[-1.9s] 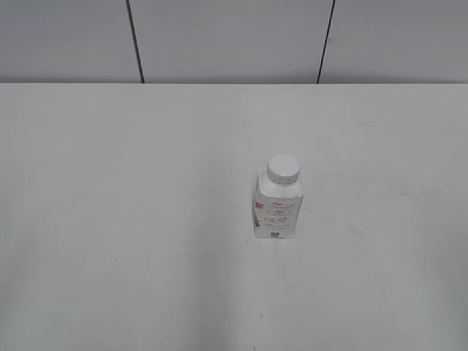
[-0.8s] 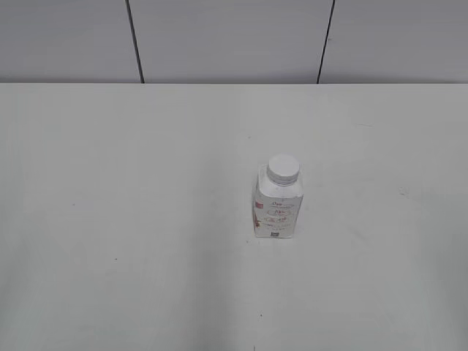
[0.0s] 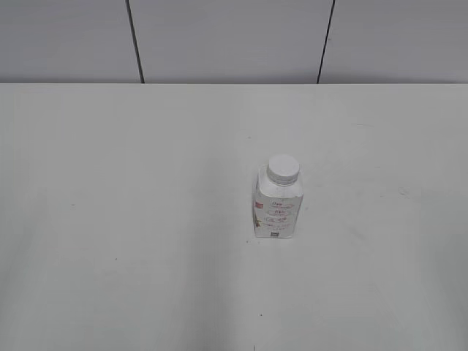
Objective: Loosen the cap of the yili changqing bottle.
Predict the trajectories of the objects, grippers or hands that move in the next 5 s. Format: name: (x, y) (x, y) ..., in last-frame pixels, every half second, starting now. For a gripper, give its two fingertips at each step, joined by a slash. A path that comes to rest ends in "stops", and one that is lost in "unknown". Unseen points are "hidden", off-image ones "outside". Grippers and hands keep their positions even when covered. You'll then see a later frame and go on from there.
robot's left gripper: outside outside outside outside outside (52, 130)/(80, 143) (130, 161)/(144, 182) (175, 169)/(183, 206) (232, 172)/(238, 208) (273, 176)/(279, 212) (277, 188)/(283, 219)

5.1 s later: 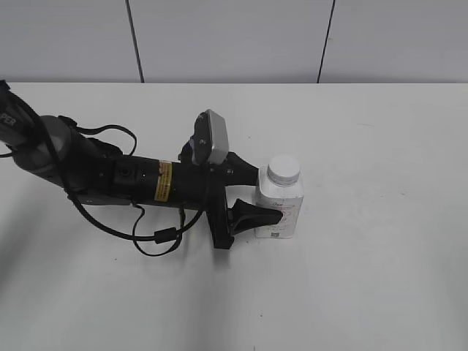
robot's right gripper: outside outside outside outside outside outside outside (423, 134)/(456, 136) (353, 125)/(385, 126) (276, 139)/(308, 139) (263, 154)/(298, 153)

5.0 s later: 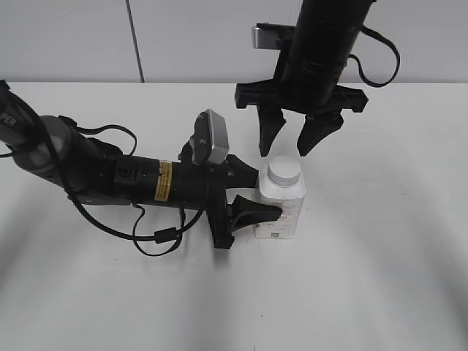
robot's right gripper: (263, 154)/(298, 153) (269, 184)/(310, 182) (266, 179)/(304, 178) (270, 177)/(299, 176) (280, 183)/(295, 168) (291, 185)/(288, 164) (284, 184)/(288, 152) (261, 153)/(303, 148) (264, 151)/(310, 153) (263, 167)/(307, 167) (265, 170)/(303, 171)

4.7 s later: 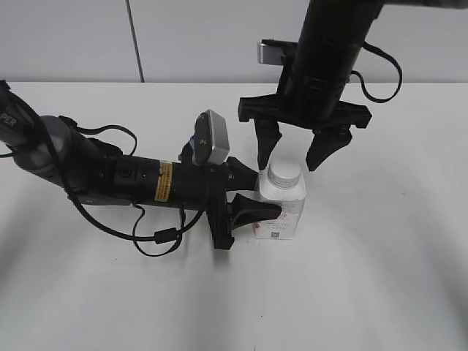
robot's right gripper: (262, 168)/(305, 168) (265, 173)/(303, 173) (270, 174)/(299, 174) (276, 180)/(293, 166) (276, 183)/(287, 166) (268, 184)/(287, 164) (251, 141)/(286, 134) (263, 153)/(303, 152) (270, 173)/(310, 171) (278, 171)/(300, 171) (273, 173)/(299, 170)

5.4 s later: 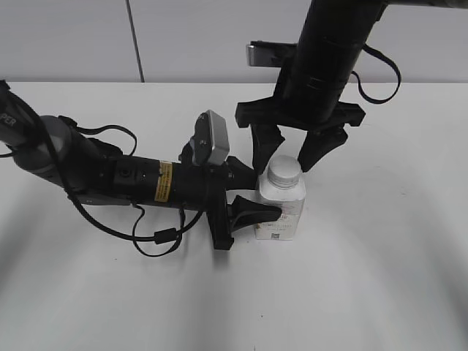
white bottle cap: (284, 170) (284, 170) (284, 170) (284, 170) (284, 164) (286, 129) (324, 114) (378, 109) (404, 153) (391, 177) (384, 190)
robot's right gripper: (258, 171)/(298, 169) (264, 169)/(302, 166) (270, 175)/(298, 172) (282, 183)/(285, 163) (288, 179)/(280, 157) (283, 142)/(282, 121) (310, 129)/(321, 110) (375, 111)/(396, 102) (389, 169)/(411, 165) (375, 190)/(397, 187) (372, 189)/(398, 184)

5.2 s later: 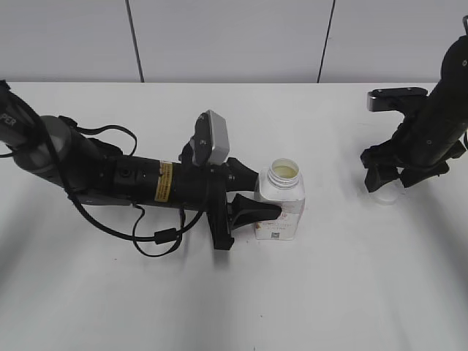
robot's left gripper: (278, 192)/(283, 212) (276, 185)/(283, 221) (253, 190)/(254, 226) (213, 166)/(214, 197) (146, 88)/(165, 110) (54, 77)/(86, 90) (29, 142)/(62, 155) (18, 160)/(54, 169) outside/(20, 174) outside outside
robot's right gripper: (370, 189)/(400, 185) (371, 195)/(402, 191) (374, 205)/(406, 201) (378, 189)/(409, 184) (381, 170)/(414, 165) (388, 150)/(421, 146) (410, 136)/(446, 128) (448, 117)/outside outside outside outside

